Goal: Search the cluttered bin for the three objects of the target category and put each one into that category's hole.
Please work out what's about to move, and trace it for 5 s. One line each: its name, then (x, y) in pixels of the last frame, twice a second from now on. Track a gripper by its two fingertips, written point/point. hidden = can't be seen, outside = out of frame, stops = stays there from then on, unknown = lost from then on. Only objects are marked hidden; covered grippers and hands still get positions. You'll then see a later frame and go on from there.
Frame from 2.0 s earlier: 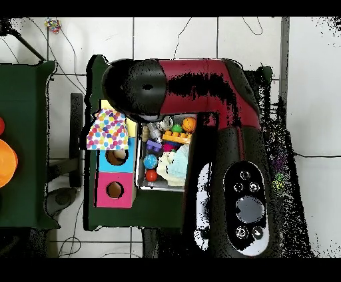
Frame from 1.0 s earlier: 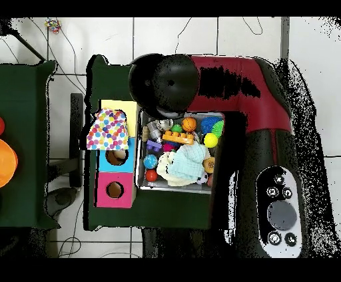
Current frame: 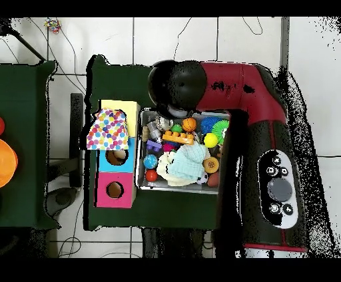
gripper: (180, 95)/(193, 99) (186, 94)/(198, 98) (195, 96)/(207, 101) (198, 101)/(209, 105) (196, 103)/(208, 107) (194, 114)/(205, 118) (193, 120)/(203, 124) (198, 119)/(209, 124) (202, 121)/(213, 126) (205, 119)/(216, 124) (203, 117)/(213, 121)

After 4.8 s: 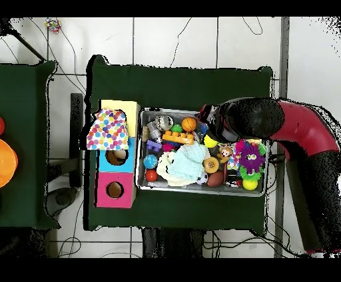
gripper: (204, 117)/(214, 121) (202, 116)/(212, 120) (204, 117)/(213, 121) (216, 119)/(226, 123) (237, 115)/(248, 117) (242, 107)/(253, 108) (225, 101)/(237, 101) (218, 104)/(231, 103) (216, 109)/(228, 109) (214, 112)/(225, 112) (221, 112)/(232, 113)

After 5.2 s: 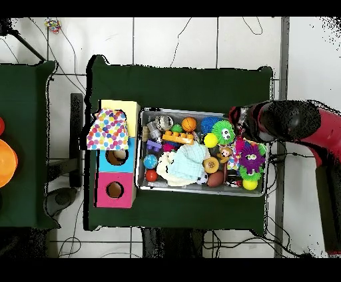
gripper: (232, 116)/(243, 118) (237, 117)/(248, 118) (223, 110)/(235, 109) (211, 114)/(222, 114) (201, 123)/(211, 123) (205, 124)/(214, 124) (216, 122)/(226, 122) (237, 131)/(248, 132) (255, 143)/(267, 144) (259, 155)/(273, 157) (259, 174)/(274, 177)

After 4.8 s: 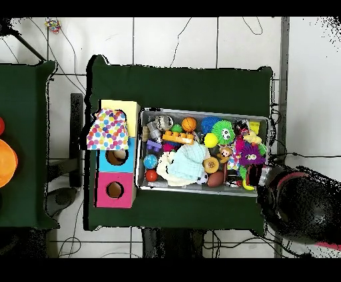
gripper: (260, 167)/(274, 169) (257, 176)/(272, 179) (245, 168)/(259, 170) (217, 155)/(232, 154) (209, 136)/(222, 135) (198, 137)/(209, 136) (201, 143)/(211, 144) (209, 142)/(218, 142) (206, 138)/(216, 139) (206, 137)/(216, 138) (206, 135)/(216, 135)

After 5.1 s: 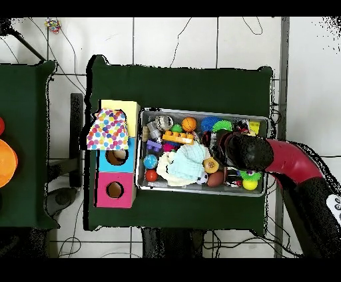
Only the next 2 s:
gripper: (205, 135)/(216, 135) (204, 131)/(214, 131) (202, 132)/(211, 133) (194, 129)/(204, 130) (196, 134)/(206, 134)

